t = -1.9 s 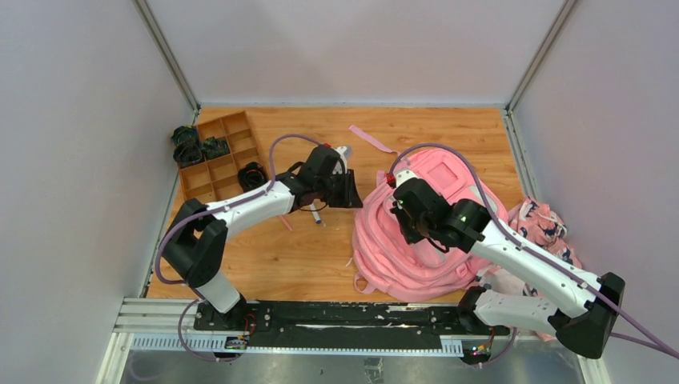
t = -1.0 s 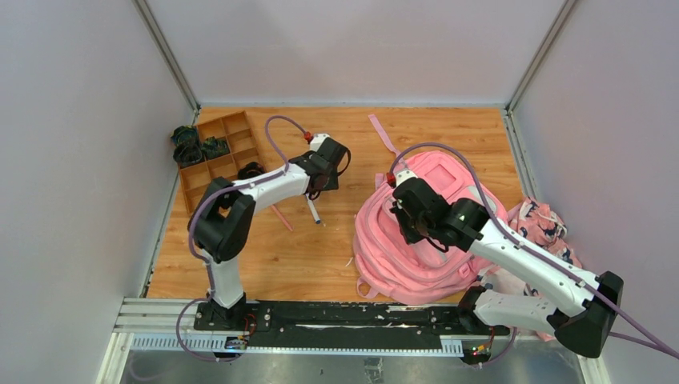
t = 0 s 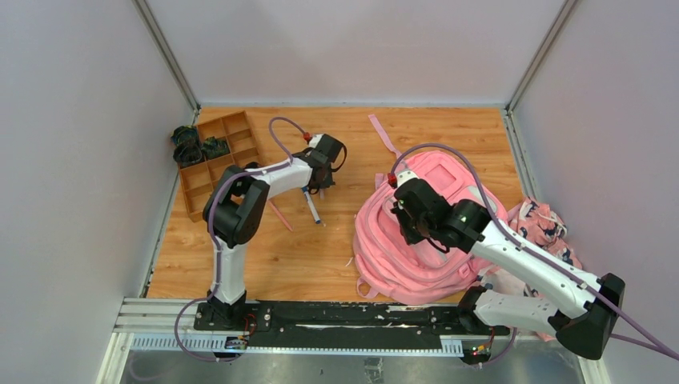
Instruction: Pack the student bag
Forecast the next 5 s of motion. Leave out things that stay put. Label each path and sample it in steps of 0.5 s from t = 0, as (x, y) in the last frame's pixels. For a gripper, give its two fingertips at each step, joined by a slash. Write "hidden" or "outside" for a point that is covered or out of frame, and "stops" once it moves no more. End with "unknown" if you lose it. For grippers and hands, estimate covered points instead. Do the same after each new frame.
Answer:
dark red pen: (323, 180) (332, 191) (358, 237) (373, 232) hidden hidden hidden hidden hidden hidden hidden
robot's left gripper: (321, 184)/(322, 184) (333, 196)/(333, 196) (360, 237)/(361, 237) (375, 235)/(375, 235) (389, 229)/(389, 229) (393, 218)/(402, 216) (381, 229)/(394, 230) (332, 237)/(345, 239) (306, 211)/(322, 208) (305, 213)/(320, 210) (314, 208)/(314, 208)
robot's right gripper: (404, 230)/(404, 230) (405, 227)/(405, 227) (400, 216)/(400, 216) (396, 212)/(396, 212) stops

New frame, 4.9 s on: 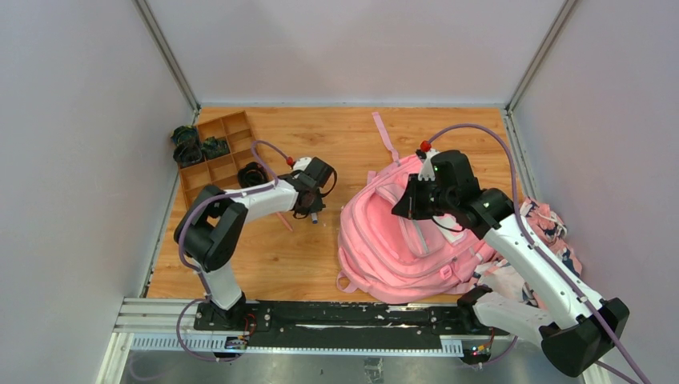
white marker with blue cap: (312, 205) (337, 210) (368, 225) (391, 227) hidden hidden hidden hidden hidden hidden hidden
salmon pink pencil: (280, 216) hidden hidden (280, 216) (280, 216) hidden hidden (289, 223) hidden (385, 241) (382, 229)
robot's left gripper: (311, 209)/(314, 208) (333, 218)/(334, 218) (369, 242)/(370, 242) (390, 231)/(393, 230) (378, 238)/(386, 236) (282, 230)/(297, 222) (280, 227)/(294, 220) (289, 222)/(290, 222) (344, 235)/(344, 236) (381, 246)/(381, 246) (382, 232)/(383, 232)

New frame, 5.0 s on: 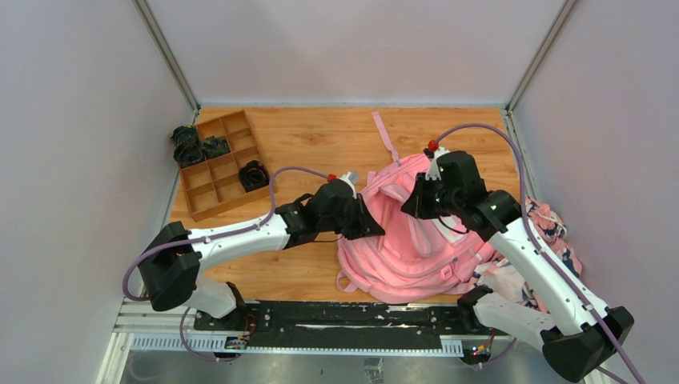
salmon pink pencil: (382, 228) (391, 224) (396, 226) hidden hidden hidden hidden hidden hidden hidden hidden
robot's left gripper: (382, 231)/(383, 231) (387, 226)/(396, 222) (352, 216)/(363, 214) (334, 192)/(352, 189) (362, 176)/(377, 176) (362, 182)/(376, 182) (368, 179)/(380, 176) (368, 185)/(377, 182) (380, 191)/(380, 191) (374, 198)/(374, 198) (363, 195)/(368, 194)
robot's right gripper: (405, 207)/(405, 207) (406, 207)/(406, 207) (407, 208)/(407, 208) (388, 235)/(399, 233) (398, 220)/(414, 216) (410, 226)/(427, 222) (414, 224)/(431, 221) (417, 226)/(433, 224) (413, 222)/(428, 221) (389, 188)/(399, 190) (386, 200)/(396, 201)

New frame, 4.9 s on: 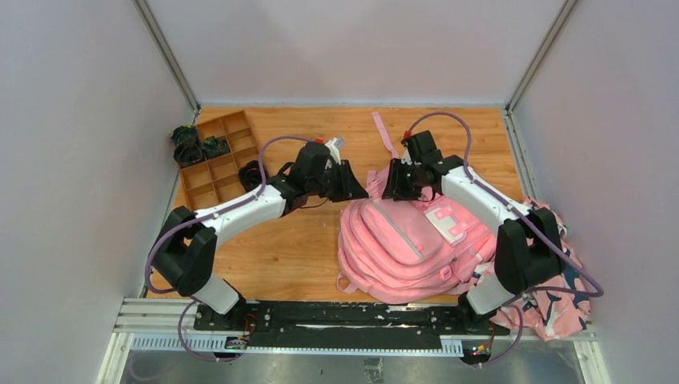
robot's left gripper: (364, 196)/(368, 195) (364, 197)/(370, 196) (369, 204)/(374, 203) (364, 199)/(370, 199) (346, 209)/(351, 208) (346, 208)/(351, 208) (329, 211)/(335, 210) (321, 213)/(327, 212) stops
robot's right gripper: (384, 197)/(394, 199) (400, 210)/(411, 210) (406, 245)/(417, 246) (390, 226)/(402, 225) (389, 230)/(389, 230) (375, 202)/(392, 198) (361, 204)/(376, 199) (352, 211)/(364, 207) (368, 199)/(382, 196) (355, 207)/(368, 205) (342, 215)/(353, 213)

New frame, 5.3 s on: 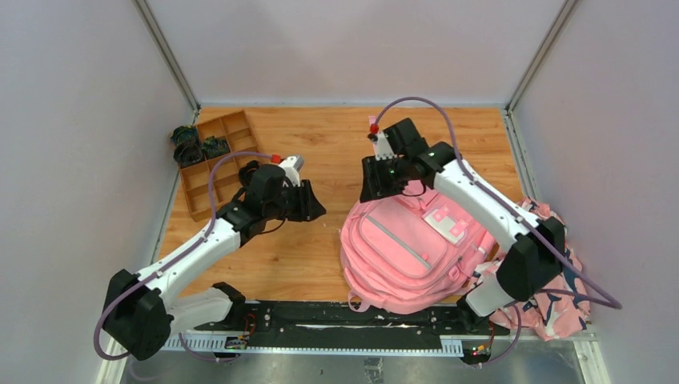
robot's left gripper: (317, 209)/(325, 210) (342, 200)/(349, 211) (350, 214)/(353, 229) (357, 218)/(358, 221) (355, 221)/(355, 222) (353, 228)/(353, 228) (352, 231)/(352, 231) (357, 251)/(357, 251) (370, 260)/(370, 260) (398, 277)/(398, 283) (382, 246)/(390, 270)
robot's right gripper: (361, 200)/(373, 198) (386, 201)/(399, 200) (395, 206)/(409, 204) (392, 210)/(405, 208) (380, 204)/(391, 205) (375, 204)/(386, 208) (371, 213)/(371, 213) (371, 212)/(371, 212) (370, 210)/(370, 210) (371, 189)/(377, 190) (440, 217)/(456, 223)

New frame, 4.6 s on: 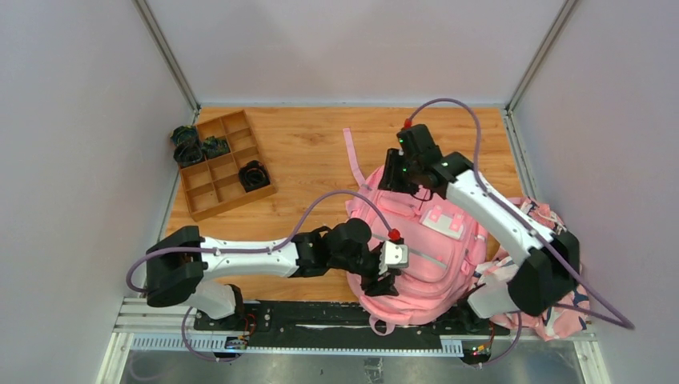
pink backpack: (415, 244) (412, 243) (389, 235) (370, 222) (355, 212) (355, 212) (355, 211) (357, 209) (358, 208) (360, 206) (367, 198)
robot's left gripper: (399, 274)/(399, 293) (368, 233)/(382, 254) (334, 225)/(357, 238) (301, 218)/(329, 218) (316, 240)/(340, 227) (311, 235)/(331, 220) (317, 234)/(325, 228) (320, 231)/(324, 228) (321, 229)/(324, 227) (321, 226)/(324, 224) (316, 219)/(318, 217)
robot's right gripper: (381, 186)/(393, 188) (442, 230)/(457, 236) (408, 234)/(418, 238) (392, 196)/(407, 199) (370, 246)/(381, 239) (355, 254)/(369, 248) (353, 253)/(366, 248) (350, 250)/(363, 245) (355, 244)/(359, 243) (358, 240)/(358, 240) (382, 235)/(382, 235)

